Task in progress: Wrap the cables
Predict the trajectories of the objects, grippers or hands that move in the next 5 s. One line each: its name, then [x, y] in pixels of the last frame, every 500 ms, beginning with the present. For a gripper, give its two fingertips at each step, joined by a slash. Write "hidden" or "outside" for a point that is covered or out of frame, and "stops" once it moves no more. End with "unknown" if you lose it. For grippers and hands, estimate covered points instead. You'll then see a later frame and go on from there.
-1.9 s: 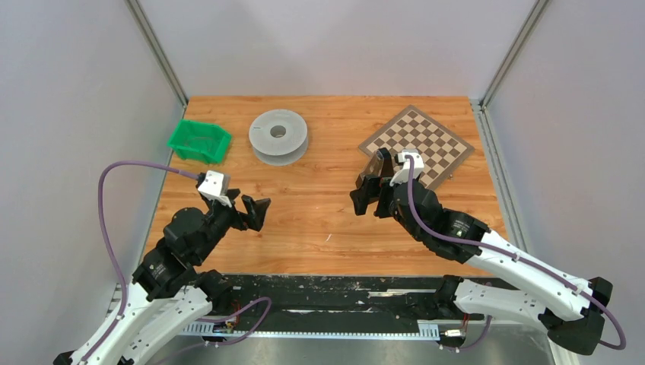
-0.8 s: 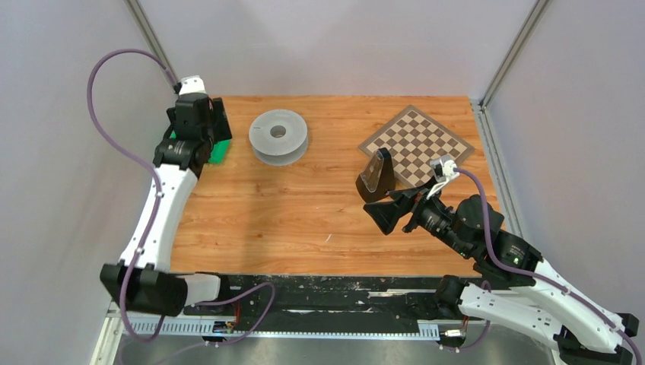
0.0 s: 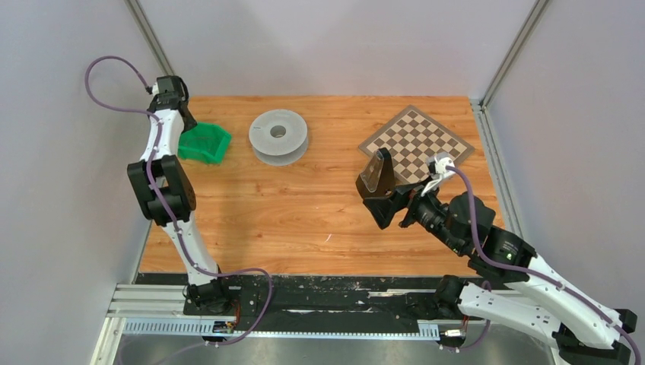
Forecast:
thin red wire: [200, 140] [200, 140] [198, 140] [197, 138] [229, 117] [276, 152] [308, 206] [310, 220] [307, 220] [326, 209] [339, 224]
robot's left gripper: [175, 135]/[186, 129] [177, 141]/[184, 137] [187, 147]/[188, 146] [186, 134]/[186, 134] [196, 82]/[196, 82] [279, 124]/[279, 124] [295, 182]/[295, 182] [288, 191]/[288, 191] [288, 190]/[288, 190] [286, 183]/[288, 182] [295, 161]/[305, 166]
robot's right gripper: [365, 199]/[392, 188] [357, 199]/[386, 188] [359, 198]/[389, 186] [363, 197]/[391, 187] [375, 198]/[403, 189] [380, 201]/[407, 192] [350, 229]/[370, 217] [319, 241]/[331, 233] [307, 238]/[308, 237] [353, 210]/[354, 209] [370, 199]/[371, 199]

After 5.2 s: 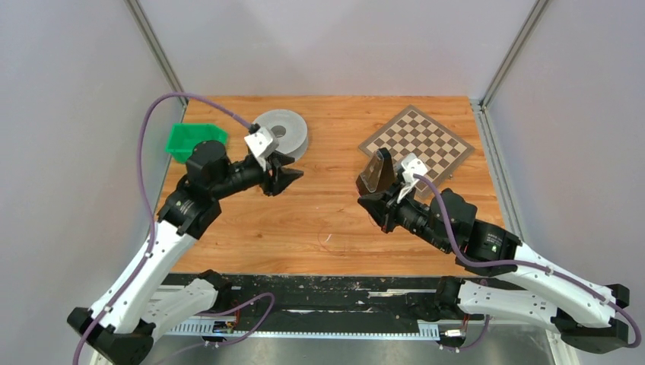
thin red wire: [341, 234] [320, 247] [320, 246] [320, 245] [321, 243] [324, 239] [325, 235] [324, 235] [327, 234] [334, 232] [341, 230]
robot's left gripper: [294, 160]/[303, 173] [315, 189]/[315, 210] [322, 208]/[321, 222] [323, 211]/[323, 211] [328, 200]/[328, 200] [322, 189]/[329, 198] [326, 192]/[326, 192] [325, 203]/[325, 203] [320, 203]/[322, 206] [303, 187]/[311, 192] [263, 151]/[274, 162]
robot's right gripper: [359, 200]/[359, 199] [335, 216]/[335, 215] [329, 222]/[329, 222] [332, 220]/[336, 213] [340, 209]/[341, 209] [340, 196]/[341, 195] [339, 191]/[340, 191] [334, 191]/[335, 191] [346, 179]/[346, 179] [354, 186]/[355, 185] [367, 197]/[368, 197]

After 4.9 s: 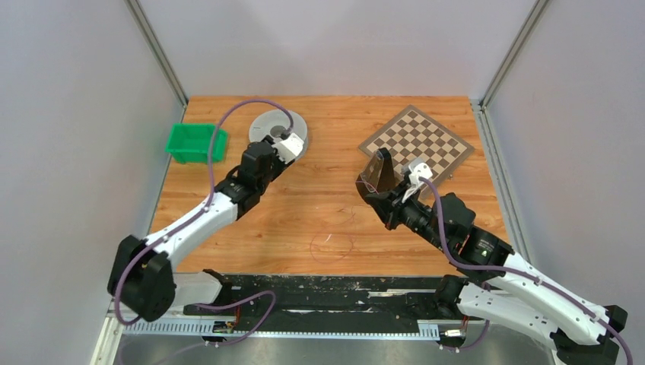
grey cable spool: [278, 136] [278, 135] [276, 131] [274, 127] [283, 162] [296, 198] [297, 201] [294, 202] [292, 203] [289, 204] [285, 206]
thin red wire: [341, 230] [344, 228] [346, 228] [349, 226] [348, 227] [347, 230] [338, 238] [331, 240] stops
robot's left gripper: [261, 149]/[274, 160] [271, 146]/[278, 158] [275, 144]/[277, 147] [269, 132]/[269, 132] [273, 145]/[273, 145] [289, 175]/[289, 175] [284, 170]/[292, 176] [258, 158]/[273, 163] [264, 179]/[278, 186] [263, 186]/[276, 194] [268, 188]/[281, 196]
robot's right gripper: [366, 197]/[367, 196] [369, 199]/[370, 199] [373, 194]/[374, 194] [376, 197]/[377, 196] [373, 202]/[373, 201] [366, 204]/[367, 203] [343, 205]/[343, 204] [297, 196]/[297, 195] stops

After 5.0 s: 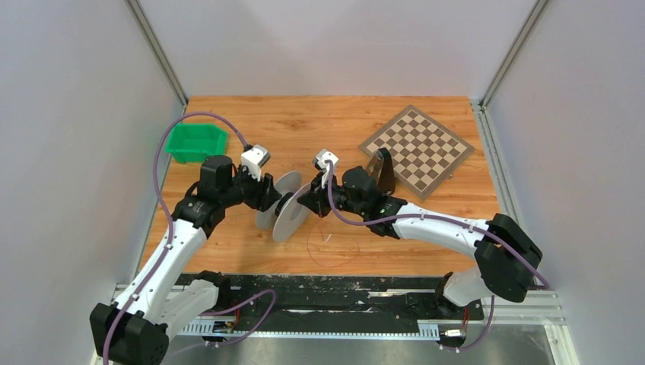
grey cable spool: [285, 206] [284, 208] [282, 211] [283, 206] [284, 200] [281, 196] [282, 194] [282, 196] [283, 207] [297, 199] [307, 180]
thin red wire: [329, 239] [329, 239] [329, 240] [329, 240] [329, 240] [329, 240] [330, 229] [331, 216] [352, 222] [354, 226] [353, 228]
robot's left gripper: [269, 188]/[281, 196] [275, 192]/[279, 195] [276, 193]/[276, 193] [277, 196]/[277, 196] [273, 194]/[273, 194] [268, 179]/[268, 179] [266, 172]/[266, 172] [264, 177]/[264, 177] [265, 189]/[265, 189] [277, 180]/[277, 180] [285, 162]/[285, 162]
robot's right gripper: [298, 198]/[299, 198] [296, 199]/[296, 198] [297, 199]/[297, 199] [301, 202]/[301, 201] [311, 211]/[319, 202] [326, 221]/[339, 201] [315, 223]/[328, 202] [332, 199]/[333, 199] [363, 175]/[364, 175] [360, 200]/[361, 200] [357, 219]/[357, 218]

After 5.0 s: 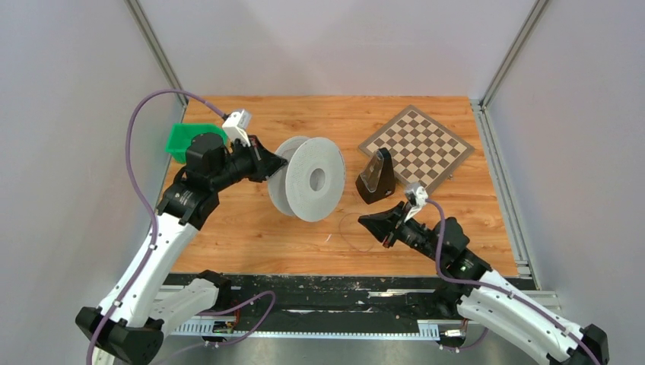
grey cable spool: [307, 178] [317, 168] [313, 164] [305, 163] [298, 160] [285, 146] [280, 168] [285, 192] [289, 208] [295, 224] [305, 230]
thin red wire: [353, 228] [354, 226] [352, 222] [341, 227] [326, 230] [306, 229] [303, 232] [309, 235] [315, 230] [311, 214] [322, 214]
robot's left gripper: [285, 161]/[285, 161] [291, 159]/[291, 159] [286, 159]/[286, 159] [276, 157]/[276, 157] [271, 163]/[271, 163] [262, 140]/[262, 140] [253, 153]/[253, 153] [269, 178]/[269, 178] [281, 193]/[281, 193] [287, 210]/[287, 210] [292, 210]/[292, 210]
robot's right gripper: [359, 218]/[359, 218] [366, 220]/[366, 219] [350, 238]/[350, 238] [331, 262]/[332, 259] [319, 274]/[319, 274] [313, 247]/[313, 246] [306, 239]/[307, 238] [301, 221]/[302, 220] [306, 204]/[307, 203] [314, 198]/[315, 198] [336, 209]/[336, 208]

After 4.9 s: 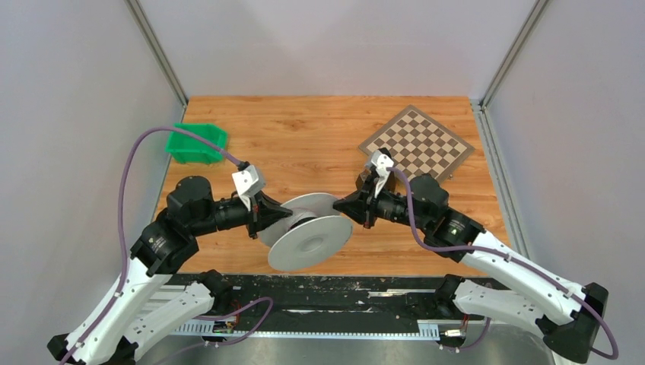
grey cable spool: [304, 231] [306, 222] [306, 214] [306, 205] [294, 182] [283, 159] [268, 138] [258, 131] [263, 137] [270, 170] [279, 199]
thin red wire: [321, 213] hidden hidden hidden hidden hidden [285, 230] [285, 216] [284, 206] [277, 203] [280, 203]
robot's left gripper: [292, 211]/[292, 211] [288, 202]/[288, 202] [280, 193]/[280, 193] [277, 187]/[277, 187] [279, 180]/[279, 180] [260, 159]/[260, 159] [233, 144]/[233, 144] [222, 138]/[222, 138] [237, 135]/[237, 135] [251, 161]/[251, 161] [267, 187]/[267, 187]
robot's right gripper: [334, 205]/[334, 204] [344, 224]/[344, 223] [339, 237]/[340, 234] [334, 244]/[336, 230] [325, 242]/[328, 225] [309, 253]/[310, 247] [292, 272]/[293, 270] [288, 278]/[289, 277] [279, 262]/[279, 261] [278, 237]/[278, 236] [283, 227]/[284, 226]

